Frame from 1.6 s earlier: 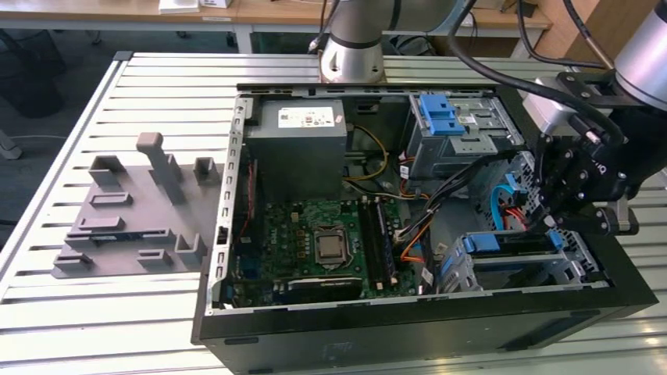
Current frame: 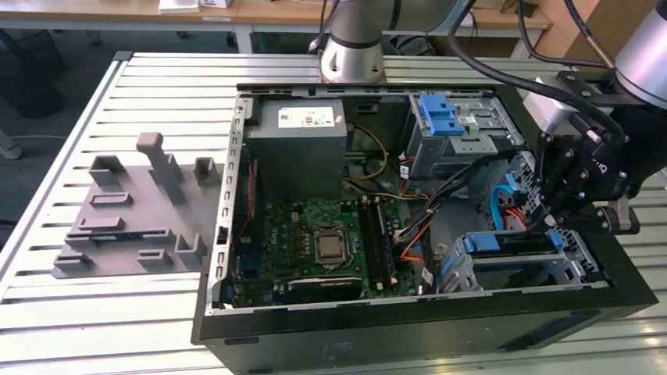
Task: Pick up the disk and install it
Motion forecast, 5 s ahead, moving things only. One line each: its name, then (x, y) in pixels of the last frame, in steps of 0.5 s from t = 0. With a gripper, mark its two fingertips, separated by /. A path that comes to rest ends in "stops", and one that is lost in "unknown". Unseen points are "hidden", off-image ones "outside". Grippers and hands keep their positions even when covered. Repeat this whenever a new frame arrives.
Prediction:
gripper: (539, 226)/(539, 226) (538, 226)/(538, 226) (541, 221)/(542, 221) (537, 221)/(537, 221) (532, 219)/(532, 219) (535, 212)/(536, 213) (534, 209)/(534, 209) (533, 203)/(533, 203) (529, 196)/(529, 196) (527, 192)/(527, 193) (522, 188)/(525, 194)

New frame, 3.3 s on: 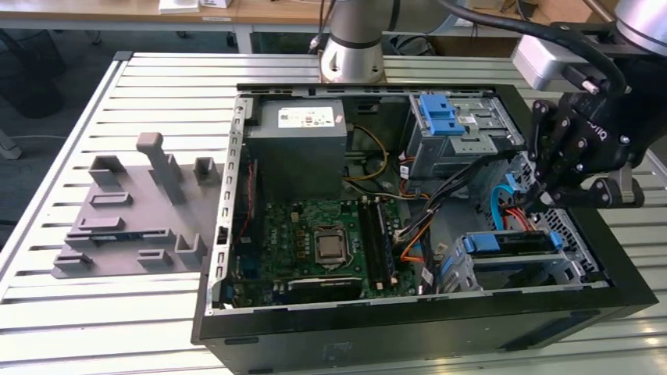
gripper: (533, 206)/(534, 206) (530, 197)/(530, 198) (528, 194)/(528, 195) (525, 190)/(525, 191) (521, 188)/(525, 194) (517, 185)/(524, 196) (517, 187)/(523, 198) (515, 190)/(522, 201) (515, 194)/(522, 205) (516, 199)/(523, 210) (516, 204)/(522, 216)

